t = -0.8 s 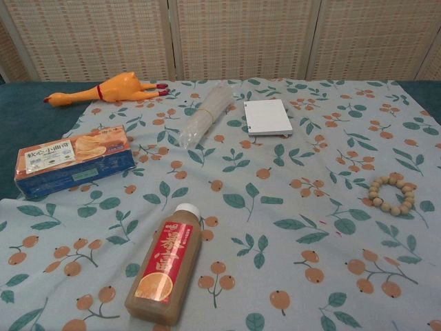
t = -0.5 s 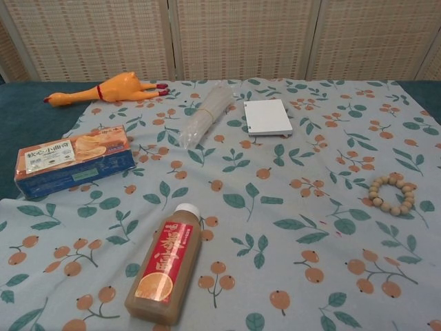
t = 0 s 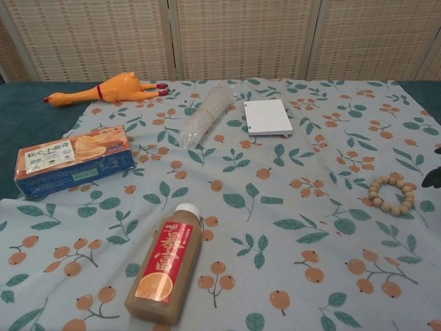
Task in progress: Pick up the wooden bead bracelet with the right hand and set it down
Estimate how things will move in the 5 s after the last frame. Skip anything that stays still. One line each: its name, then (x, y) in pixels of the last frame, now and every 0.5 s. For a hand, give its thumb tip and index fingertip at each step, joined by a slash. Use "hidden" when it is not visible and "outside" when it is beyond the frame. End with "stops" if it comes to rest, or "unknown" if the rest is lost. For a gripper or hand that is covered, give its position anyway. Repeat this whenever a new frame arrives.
wooden bead bracelet: (391, 196) (391, 196) (393, 197) (384, 194) (365, 156) (336, 106) (317, 126) (323, 130) (327, 133) (328, 134) (341, 131)
right robot hand: (440, 222)/(422, 185) (435, 228)/(400, 198) (419, 223)/(398, 204) (394, 196)/(388, 183) (366, 142)/(369, 139) (346, 82)/(341, 90) (345, 71)/(316, 99) (344, 89)/(324, 107) (341, 107)/(327, 110) (336, 119)/(321, 111) (353, 128)/(331, 130)

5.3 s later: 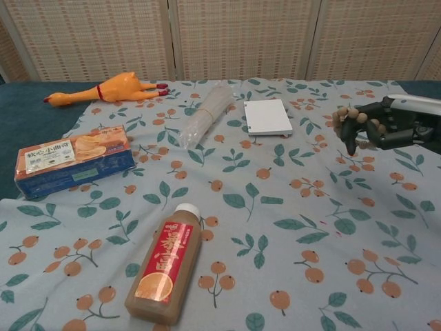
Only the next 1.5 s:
wooden bead bracelet: (358, 128) (387, 160) (393, 185) (392, 194)
right robot hand: (377, 142)/(351, 153) (411, 182)/(382, 179) (426, 211)/(387, 188) (431, 219)/(402, 181)

